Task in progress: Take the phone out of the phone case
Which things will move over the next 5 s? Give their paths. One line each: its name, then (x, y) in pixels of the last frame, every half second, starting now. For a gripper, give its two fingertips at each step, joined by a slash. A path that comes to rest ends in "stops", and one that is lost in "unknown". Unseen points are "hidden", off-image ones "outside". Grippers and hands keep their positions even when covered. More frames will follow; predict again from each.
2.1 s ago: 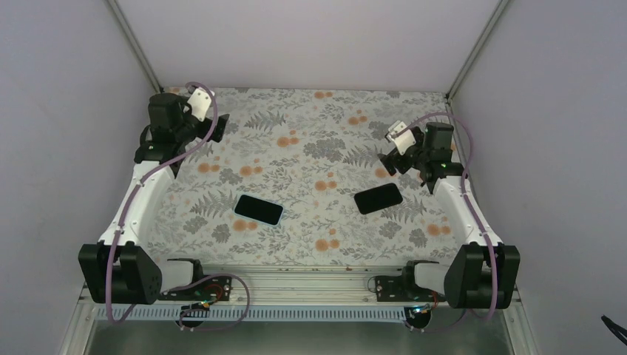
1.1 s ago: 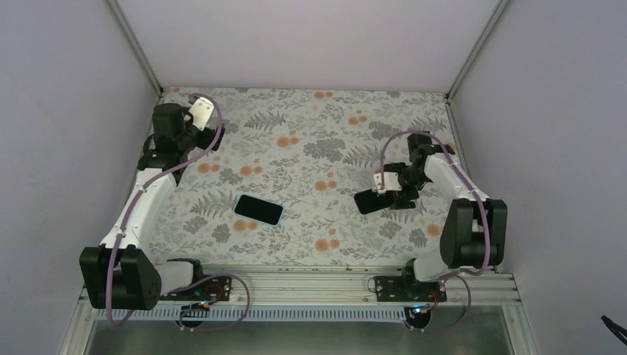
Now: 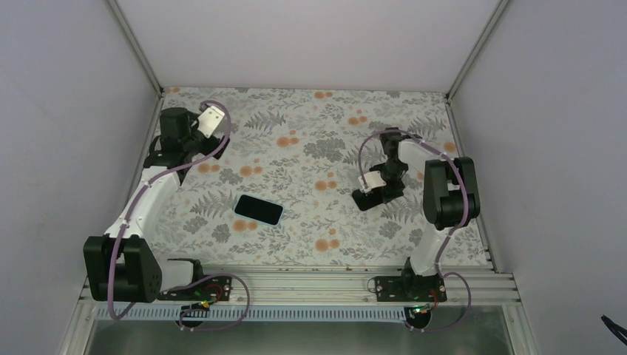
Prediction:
black phone case: (376, 196) (358, 183) (327, 153) (309, 134) (298, 134) (296, 141) (303, 149) (305, 148) (307, 147) (306, 147) (305, 152)
dark phone with magenta edges: (376, 196) (358, 183) (327, 153) (309, 134) (298, 134) (296, 141) (303, 149) (305, 148) (307, 147) (306, 147) (305, 152)
robot's left gripper: (200, 116)/(227, 135) (258, 117)/(275, 138) (286, 120)/(297, 129) (289, 130)/(300, 134) (295, 132)/(297, 132) (287, 136)/(288, 139) (295, 144)/(296, 147) (300, 146)/(300, 149) (300, 144)/(300, 147) (299, 146)/(299, 149) (301, 151)/(301, 155)
robot's right gripper: (386, 202)/(376, 184) (366, 196)/(364, 176) (330, 165)/(336, 143) (305, 147)/(312, 125) (305, 146)/(312, 121) (344, 141)/(353, 116) (337, 149)/(342, 125) (334, 150)/(338, 129) stops

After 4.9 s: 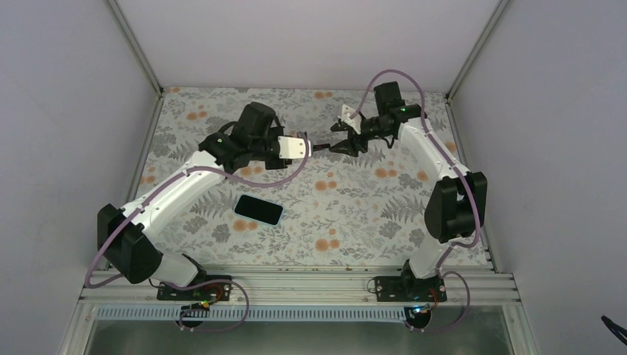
black phone case: (305, 148) (308, 179) (311, 189) (313, 188) (313, 185) (312, 183) (312, 182) (312, 178) (308, 168) (299, 170) (301, 169)
dark phone with magenta edges: (305, 148) (308, 179) (311, 189) (313, 188) (313, 185) (312, 183) (312, 182) (312, 178) (308, 168) (299, 170) (301, 169)
robot's left gripper: (300, 149)/(300, 153) (303, 188)/(303, 191) (307, 184)/(306, 187) (307, 183)/(306, 187) (309, 181)/(308, 184) (308, 179)/(307, 183) (308, 179)/(307, 183) (308, 176)/(307, 180) (306, 168)/(306, 172) (295, 164)/(295, 167) (301, 167)/(301, 170)
robot's right gripper: (332, 148)/(334, 129) (339, 131)/(342, 109) (340, 189)/(341, 165) (339, 195)/(340, 173) (338, 193)/(339, 173) (338, 191)/(339, 172) (338, 190)/(339, 170) (337, 181)/(341, 162) (324, 168)/(327, 149) (301, 164)/(301, 152) (306, 169)/(303, 154)

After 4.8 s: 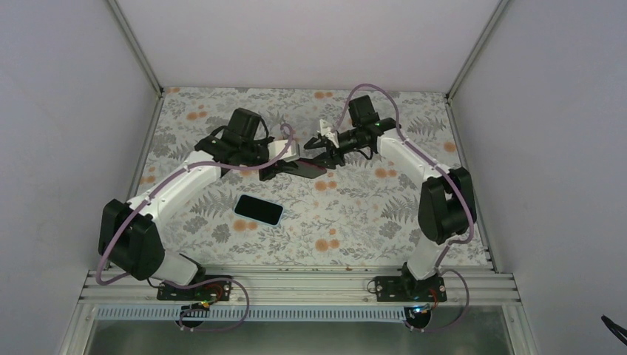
black phone case: (301, 168) (301, 171) (302, 170) (315, 120) (322, 74) (325, 63) (321, 64) (319, 63) (319, 59) (321, 60) (318, 55)
dark phone with magenta edges: (301, 168) (301, 171) (302, 170) (315, 120) (322, 74) (325, 63) (321, 64) (319, 63) (319, 59) (321, 60) (318, 55)
robot's left gripper: (298, 164)/(299, 167) (299, 168)/(299, 171) (308, 127)/(310, 150) (307, 87)/(319, 111) (313, 80)/(329, 100) (317, 79)/(333, 98) (319, 81)/(334, 99) (313, 76)/(330, 92) (311, 75)/(328, 90) (305, 64)/(327, 78) (309, 68)/(321, 73)
robot's right gripper: (304, 165)/(302, 149) (303, 170)/(303, 169) (305, 166)/(305, 165) (322, 122)/(323, 121) (330, 69)/(331, 68) (332, 71)/(333, 70) (329, 72)/(330, 71) (326, 72)/(328, 72) (326, 70)/(327, 69) (326, 67)/(327, 67) (318, 65)/(320, 65)

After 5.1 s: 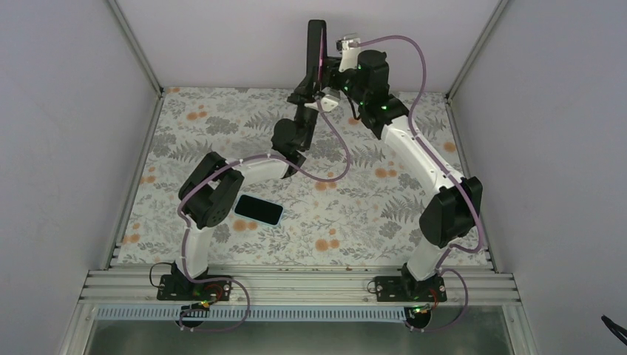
black phone case: (316, 53) (350, 65) (389, 126) (382, 188) (389, 189) (389, 189) (389, 189) (389, 189) hidden (389, 189) (389, 189)
dark phone with magenta edges: (316, 53) (309, 61) (246, 112) (201, 182) (210, 188) stops
phone in light blue case: (259, 209) (259, 209) (259, 209) (259, 209) (259, 209) (259, 209) (258, 209) (257, 210) (290, 209) (299, 212) (299, 214)
robot's left gripper: (312, 66)/(320, 70) (306, 64)/(307, 65) (244, 120)/(245, 122) (199, 180)/(199, 182) (212, 191)/(214, 207) (216, 145)/(229, 177) (216, 119)/(238, 141) (202, 109)/(227, 130) (194, 109)/(219, 129) (196, 112)/(221, 133) (196, 118)/(221, 139)
robot's right gripper: (318, 63)/(319, 63) (342, 68)/(343, 67) (387, 142)/(389, 141) (387, 190)/(388, 190) (401, 189)/(425, 183) (336, 185)/(352, 159) (268, 229)/(268, 228) (234, 229)/(235, 228) (271, 195)/(271, 194) (319, 205)/(327, 191) (301, 227)/(308, 200)

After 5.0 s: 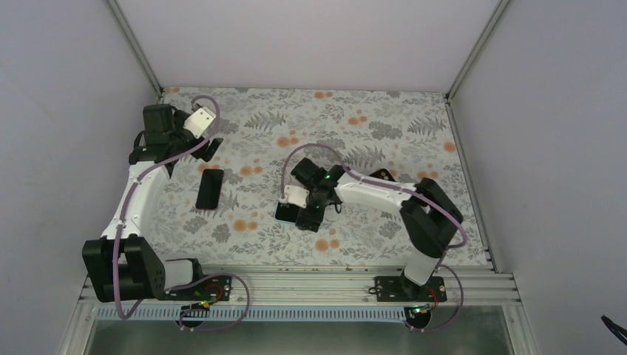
phone in light blue case: (299, 214) (299, 215) (298, 215) (300, 207) (298, 186) (298, 161) (292, 149) (291, 146) (309, 156) (312, 153) (319, 151)
robot's left gripper: (196, 118)/(221, 140) (193, 120)/(219, 141) (200, 120)/(224, 142) (214, 126)/(234, 148) (256, 129)/(266, 143) (268, 145)/(274, 148) (281, 146)/(283, 147) (283, 145)/(283, 145) (300, 154)/(300, 157) (300, 149)/(300, 152) (305, 148)/(305, 151)
robot's right gripper: (301, 228)/(307, 201) (301, 226)/(305, 198) (305, 227)/(308, 201) (305, 220)/(308, 199) (301, 196)/(308, 174) (300, 171)/(310, 149) (294, 161)/(305, 139) (302, 156)/(315, 132) (337, 151)/(346, 131) (343, 164)/(347, 145) (341, 162)/(344, 145)

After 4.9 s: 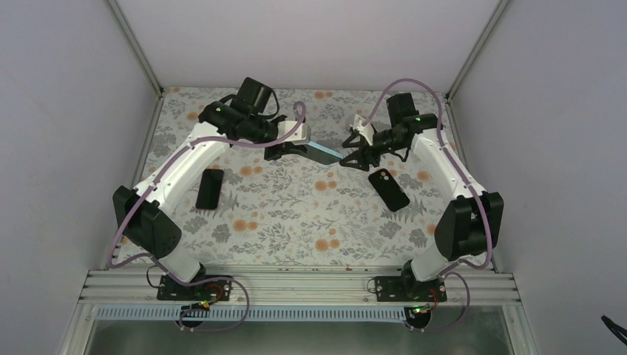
phone in light blue case: (318, 152) (320, 149) (326, 157) (332, 186) (334, 183) (334, 181) (334, 179) (332, 175) (328, 165) (317, 169) (306, 160)
robot's left gripper: (305, 148)/(305, 151) (307, 146)/(306, 149) (316, 155)/(315, 159) (322, 178)/(321, 181) (320, 178)/(319, 181) (321, 174)/(320, 177) (321, 172)/(320, 175) (321, 170)/(320, 173) (318, 162)/(317, 165) (310, 165)/(309, 168) (297, 144)/(297, 155)
robot's right gripper: (341, 163)/(344, 146) (342, 157)/(344, 141) (349, 150)/(352, 134) (352, 151)/(356, 130) (353, 196)/(357, 173) (353, 196)/(357, 174) (354, 191)/(359, 171) (355, 185)/(359, 166) (351, 170)/(359, 150) (324, 175)/(328, 154) (304, 164)/(304, 163)

